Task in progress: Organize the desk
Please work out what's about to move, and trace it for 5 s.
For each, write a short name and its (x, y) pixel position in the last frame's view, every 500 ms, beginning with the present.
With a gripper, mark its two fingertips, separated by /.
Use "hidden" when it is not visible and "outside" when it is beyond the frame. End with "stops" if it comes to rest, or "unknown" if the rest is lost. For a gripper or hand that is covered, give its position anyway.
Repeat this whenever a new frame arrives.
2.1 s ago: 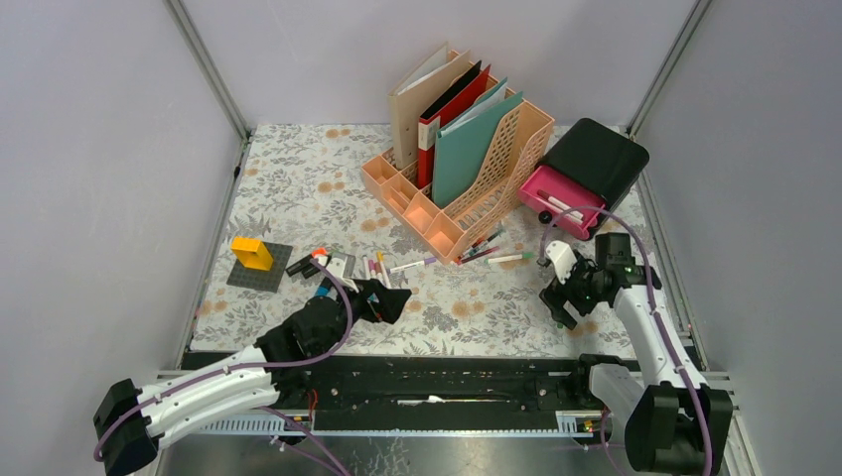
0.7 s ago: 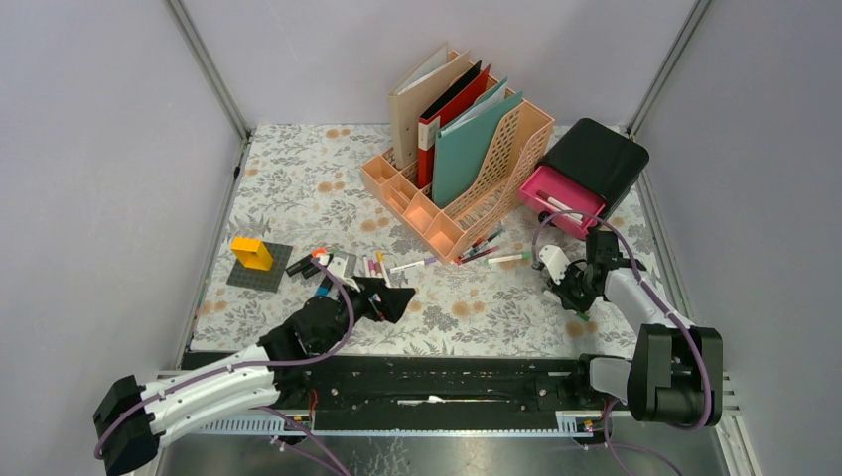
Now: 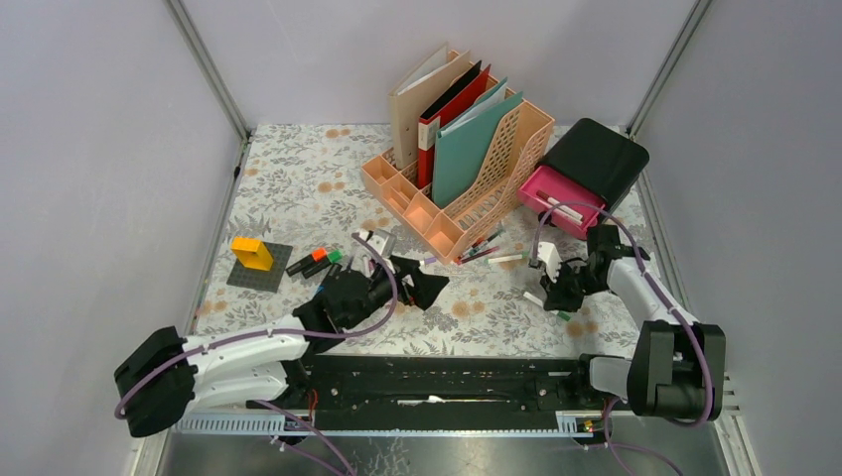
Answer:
white marker with green cap: (546, 305) (542, 270) (561, 220) (565, 211) (564, 210) (563, 210) (563, 210) (563, 210) (563, 210) hidden hidden
robot's left gripper: (421, 262)/(448, 277) (442, 248)/(471, 268) (439, 251)/(466, 270) (447, 261)/(472, 280) (461, 254)/(485, 274) (488, 259)/(504, 287) (500, 258)/(513, 282) (486, 256)/(503, 276) (424, 232)/(449, 251) (392, 235)/(421, 245) (387, 234)/(417, 243)
robot's right gripper: (545, 306)/(545, 304) (542, 272)/(542, 271) (558, 218)/(559, 217) (574, 191)/(576, 189) (557, 197)/(580, 177) (534, 231)/(551, 212) (538, 233)/(555, 215) (538, 238)/(554, 218) (528, 267)/(531, 233) (518, 270)/(515, 241) (516, 268)/(513, 250)

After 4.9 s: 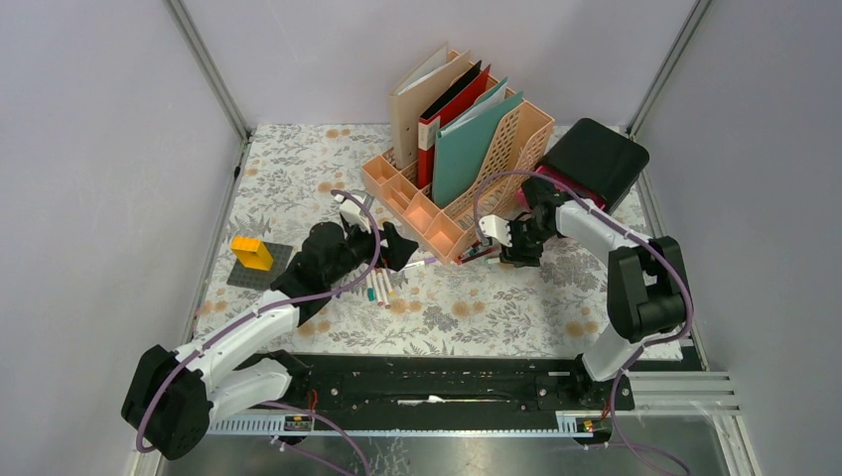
white marker with light green cap: (509, 258) (512, 267) hidden hidden (493, 229) (540, 217) hidden hidden hidden hidden hidden
robot's left gripper: (388, 233)/(417, 242) (386, 234)/(416, 243) (386, 234)/(415, 243) (385, 236)/(415, 244) (385, 235)/(414, 242) (383, 236)/(412, 242) (379, 236)/(408, 240) (385, 241)/(412, 245) (387, 252)/(413, 254) (382, 269)/(409, 265) (365, 280)/(383, 276)
robot's right gripper: (515, 267)/(513, 247) (514, 269)/(512, 261) (510, 267)/(510, 265) (497, 276)/(497, 274) (502, 226)/(502, 223) (550, 195)/(551, 193) (564, 200)/(576, 184) (529, 218)/(545, 196) (505, 249)/(511, 224) stops

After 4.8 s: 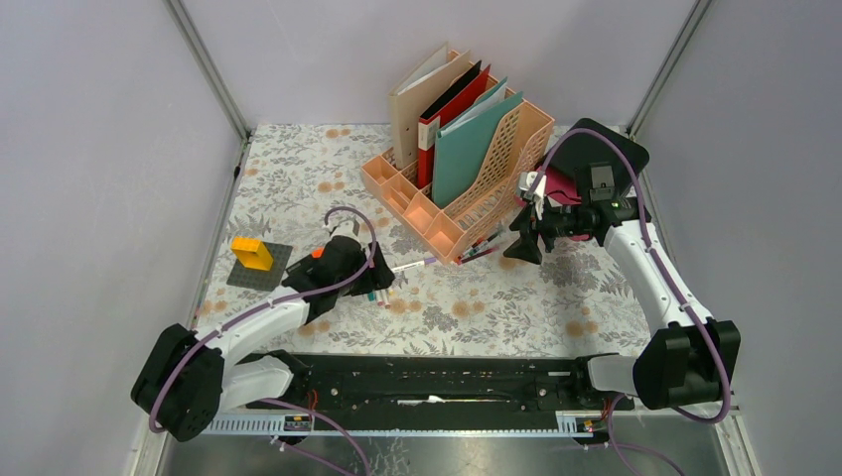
white marker with teal cap: (368, 279) (368, 279) (368, 279) (368, 279) (368, 279) (372, 276) (384, 269) (404, 260) (430, 255) (443, 254) (448, 251)
robot's left gripper: (367, 281)/(393, 275) (365, 279)/(376, 276) (364, 282)/(370, 280) (365, 280)/(371, 280) (367, 276)/(371, 276) (366, 279)/(369, 279) (383, 263)/(386, 263) (403, 259)/(406, 259) (432, 256)/(434, 256) (449, 249)/(450, 249) (451, 247)/(452, 247)
robot's right gripper: (504, 253)/(509, 228) (504, 254)/(509, 230) (504, 255)/(509, 230) (504, 255)/(509, 231) (504, 255)/(509, 231) (503, 256)/(507, 231) (495, 259)/(496, 236) (473, 266)/(474, 249) (455, 263)/(458, 250) (445, 269)/(447, 258) (442, 267)/(443, 266)

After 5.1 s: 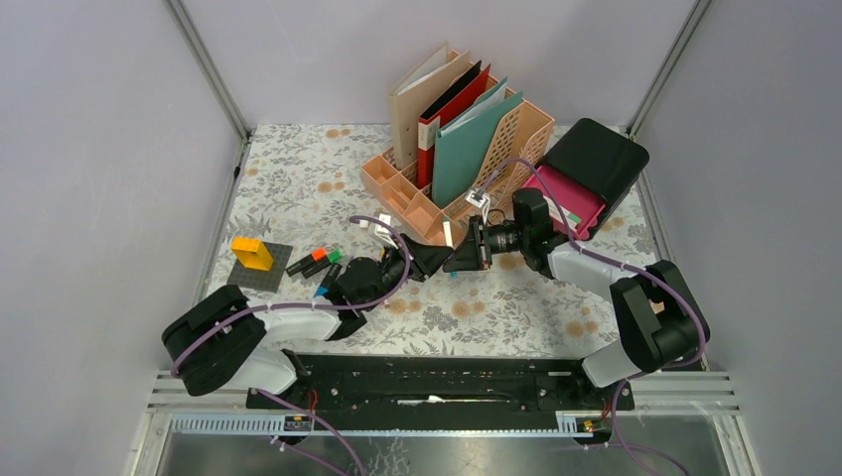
white marker with teal cap: (450, 250) (453, 245) (511, 214) (559, 192) (566, 194) (565, 193) (562, 199) stops
robot's left gripper: (450, 247)/(452, 247) (416, 236)/(441, 243) (388, 246)/(418, 250) (378, 252)/(410, 256) (374, 255)/(406, 259) (370, 258)/(402, 260) (369, 269)/(400, 269) (367, 287)/(399, 284) (372, 281)/(382, 280) stops
robot's right gripper: (442, 267)/(442, 267) (447, 263)/(447, 262) (503, 226)/(504, 224) (564, 207)/(566, 205) (583, 204)/(586, 202) (579, 204)/(592, 198) (562, 209)/(578, 201) (550, 210)/(565, 201) (545, 213)/(559, 204) (544, 214)/(558, 205) (537, 211)/(550, 201)

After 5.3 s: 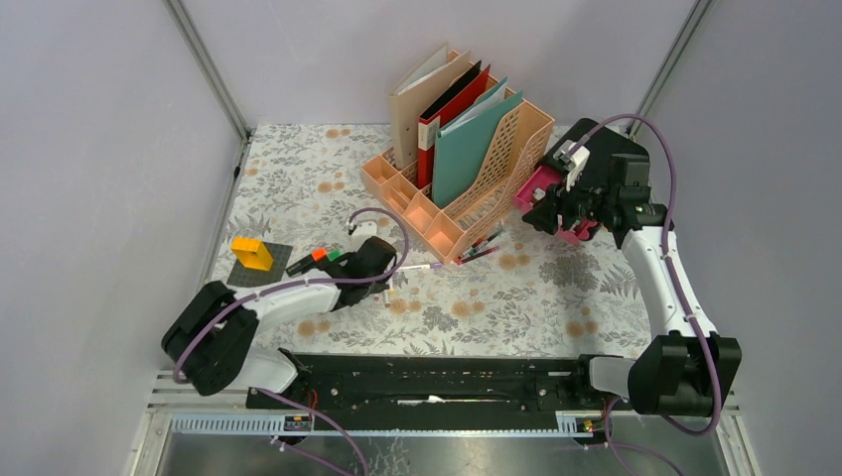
white marker with pink cap: (376, 279) (397, 261) (421, 245) (445, 239) (449, 237) (451, 235) (480, 220) (531, 195) (563, 188) hidden hidden
robot's left gripper: (374, 278)/(377, 278) (392, 264)/(395, 263) (419, 249)/(421, 249) (445, 244)/(447, 244) (449, 241)/(451, 241) (433, 234)/(448, 239) (399, 242)/(426, 249) (384, 255)/(414, 259) (380, 259)/(410, 262) stops
robot's right gripper: (523, 217)/(532, 206) (490, 235)/(494, 225) (460, 252)/(462, 244) (446, 259)/(449, 251) (441, 262)/(442, 260) (443, 260)/(443, 258) (466, 247)/(467, 243) (528, 213)/(531, 210) (568, 209)/(573, 207) (575, 209)/(585, 204) (575, 210)/(590, 202)

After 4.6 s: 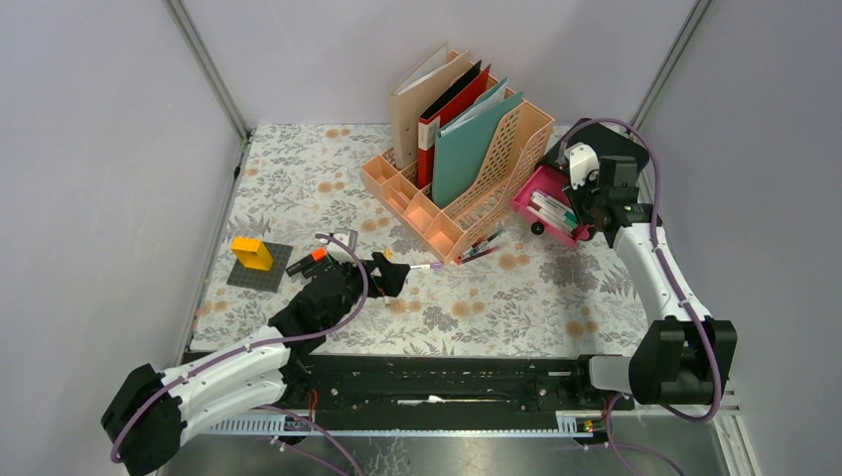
white marker with orange cap: (385, 284) hidden hidden hidden hidden hidden (393, 270) (397, 268) (410, 258) (431, 251) (446, 250)
robot's left gripper: (377, 261)/(408, 264) (377, 265)/(408, 268) (376, 278)/(406, 278) (380, 279)/(390, 279) (379, 284)/(386, 284) (385, 277)/(388, 277) (382, 280)/(382, 280) (392, 266)/(392, 266) (408, 252)/(409, 252) (430, 248)/(430, 248) (447, 246)/(447, 246)
robot's right gripper: (578, 209)/(589, 203) (571, 210)/(585, 202) (544, 218)/(557, 208) (538, 220)/(550, 209) (536, 220)/(548, 210) (533, 222)/(545, 212) (521, 224)/(530, 213) (493, 237)/(497, 226) (467, 254)/(469, 243) (449, 263)/(450, 253) (442, 269)/(442, 261)

